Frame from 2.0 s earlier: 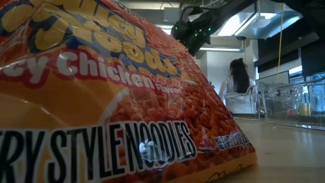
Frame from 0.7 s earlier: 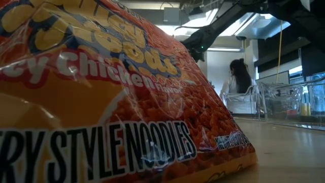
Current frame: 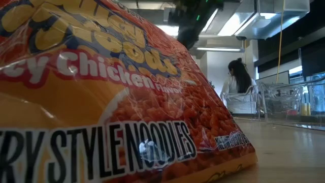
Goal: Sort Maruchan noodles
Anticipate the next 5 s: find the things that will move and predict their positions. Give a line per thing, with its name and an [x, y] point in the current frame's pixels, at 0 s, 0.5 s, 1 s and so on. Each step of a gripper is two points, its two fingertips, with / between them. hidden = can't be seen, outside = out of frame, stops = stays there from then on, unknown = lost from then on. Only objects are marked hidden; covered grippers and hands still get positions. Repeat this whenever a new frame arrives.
orange Saucy Noods packet: [104, 99] [104, 99] [104, 99] [104, 99] [104, 99] [104, 99] [104, 99] [106, 100] [111, 101] [116, 102] [119, 103]
robot's left gripper: [132, 49]/[134, 45] [141, 40]/[142, 34] [67, 35]/[74, 12] outside outside outside outside outside outside outside outside
robot's right gripper: [173, 53]/[174, 56] [198, 54]/[189, 59] [208, 68]/[195, 71] [213, 64]/[196, 67] [210, 61]/[193, 65] [210, 61]/[193, 65] [209, 62]/[193, 65] [209, 62]/[193, 66] [209, 62]/[193, 65] [208, 62]/[192, 66] [186, 58]/[180, 58]

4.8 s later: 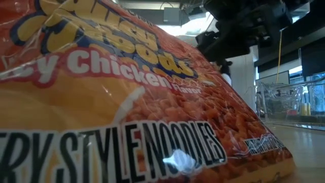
yellow ramen packet: hidden hidden hidden [132, 23] [132, 16] [135, 14] [137, 12] [139, 9] [139, 8] [138, 8] [143, 10]
robot's left gripper: outside [36, 28]/[36, 28] [98, 28]/[98, 28] [117, 24]/[117, 24] [126, 14]/[126, 14] [126, 11]/[127, 7] [121, 5]/outside [122, 7]/outside [125, 20]/[128, 5] [138, 23]/[141, 9] [141, 22]/[142, 15]
robot's right gripper: [196, 62]/[186, 63] [174, 43]/[171, 47] [160, 35]/[158, 51] [152, 32]/[150, 50] [143, 23]/[142, 37] [143, 28]/[143, 33] [148, 26]/[147, 31] [149, 20]/[148, 25] [149, 10]/[148, 16] [148, 6]/[146, 12] [148, 9]/[146, 19]

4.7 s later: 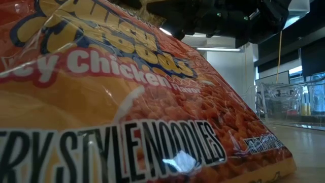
yellow ramen packet: [138, 8] [147, 10] [155, 13] hidden hidden hidden hidden hidden hidden hidden hidden
robot's left gripper: [140, 23]/[142, 11] [139, 22]/[139, 15] [145, 29]/[146, 26] [158, 53]/[159, 52] [156, 87]/[157, 86] [156, 105]/[156, 105] [157, 96]/[158, 96] [158, 82]/[159, 82] [168, 31]/[169, 28] [183, 8]/outside outside
robot's right gripper: [148, 6]/[146, 13] [154, 26]/[152, 35] [221, 54]/[207, 61] [234, 66]/[216, 75] [236, 72]/[218, 82] [234, 73]/[217, 82] [234, 73]/[218, 82] [228, 71]/[213, 79] [221, 65]/[207, 74] [250, 51]/[230, 63] outside

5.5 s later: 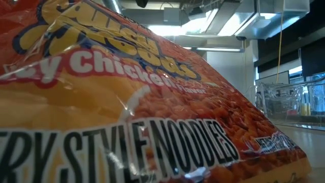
yellow ramen packet: hidden hidden [307, 121] [307, 121] [303, 126] [293, 128] [276, 123] [269, 120] [269, 121] [268, 117] [271, 115]
robot's left gripper: outside outside outside outside [214, 27]/[218, 7] [213, 27]/[217, 7] [213, 28]/[218, 9] [214, 92]/[224, 88] [211, 105]/[220, 103] [201, 117]/[208, 117] [200, 116]/[208, 117]
robot's right gripper: outside outside [270, 93]/[269, 93] outside outside [234, 115]/[231, 112] [250, 76]/[246, 75] [232, 94]/[224, 91] [218, 95]/[211, 100] [223, 108]/[214, 114] [224, 113]/[219, 123]

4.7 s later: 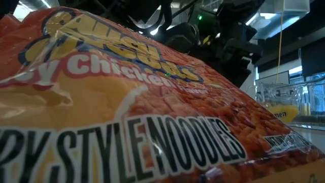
yellow ramen packet: [267, 115] [274, 115] [281, 116] [282, 116] [254, 107] [204, 69] [180, 46] hidden hidden hidden hidden
robot's left gripper: [201, 116]/[208, 116] [200, 117]/[207, 117] [200, 116]/[207, 117] [188, 110]/[193, 111] [156, 75]/[158, 75] [152, 58]/[157, 61] [152, 58]/[157, 61] [154, 60]/[159, 63] [155, 63]/[161, 65] stops
robot's right gripper: [219, 109]/[212, 116] [233, 113]/[227, 128] [239, 115]/[232, 131] [239, 117]/[238, 118] [218, 86]/[218, 86] [201, 53]/[201, 53] [182, 34]/[182, 34] [170, 54]/[170, 54] [165, 77]/[165, 77] [165, 88]/[165, 88] [166, 76]/[167, 75]

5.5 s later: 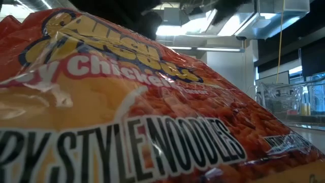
robot's left gripper: [159, 69]/[167, 71] [157, 87]/[167, 86] [163, 108]/[171, 109] [175, 80]/[180, 80] [164, 106]/[169, 110] [167, 114]/[173, 119] [167, 114]/[173, 119] [168, 114]/[174, 119] [171, 113]/[178, 116] [153, 91]/[157, 94] [150, 89]/[153, 94]
robot's right gripper: [224, 16]/[217, 24] [267, 67]/[253, 71] [252, 54]/[240, 58] [219, 42]/[216, 49] [195, 86]/[197, 99] [195, 101]/[199, 116] [188, 91]/[190, 114] [178, 99]/[185, 116] [179, 108]/[184, 123] [179, 107]/[180, 116] [177, 90]/[177, 96]

